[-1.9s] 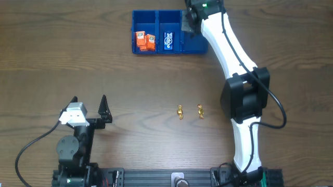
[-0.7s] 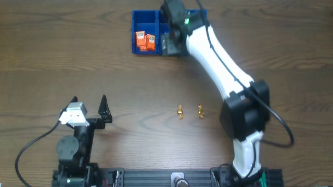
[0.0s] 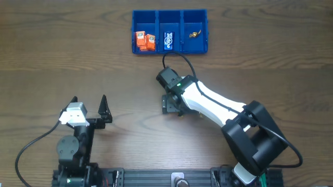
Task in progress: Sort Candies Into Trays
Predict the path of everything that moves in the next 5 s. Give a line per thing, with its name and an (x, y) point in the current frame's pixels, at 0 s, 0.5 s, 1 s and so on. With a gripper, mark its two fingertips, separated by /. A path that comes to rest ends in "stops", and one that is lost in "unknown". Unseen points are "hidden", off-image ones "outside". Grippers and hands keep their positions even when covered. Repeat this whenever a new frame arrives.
gold wrapped candy: (180, 112) hidden hidden hidden hidden hidden hidden (193, 38) hidden (190, 41) (190, 41)
robot's right gripper: (169, 108)/(189, 108) (170, 110)/(187, 111) (176, 110)/(181, 111) (177, 111)/(181, 111) (190, 56)/(195, 57) (198, 31)/(202, 31) (195, 29)/(200, 29) (189, 25)/(215, 25) (188, 82)/(213, 80) (190, 112)/(213, 112) (194, 111)/(209, 111)

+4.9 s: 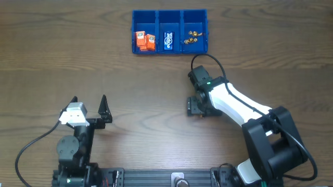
gold wrapped candy: (200, 111) hidden hidden hidden hidden hidden (197, 43) (197, 44) stops
robot's right gripper: (192, 111)/(210, 111) (198, 111)/(204, 111) (199, 110)/(202, 110) (197, 39)/(201, 40) (197, 24)/(201, 24) (196, 25)/(199, 25) (185, 26)/(209, 26) (210, 12)/(241, 12) (249, 52)/(281, 59) (242, 81)/(271, 86) (241, 87)/(270, 91)

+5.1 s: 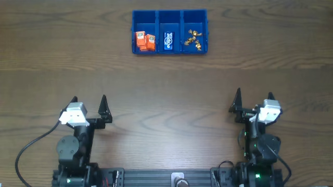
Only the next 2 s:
robot's right gripper: (240, 88)/(268, 92) (234, 93)/(263, 93) (232, 94)/(261, 94) stops

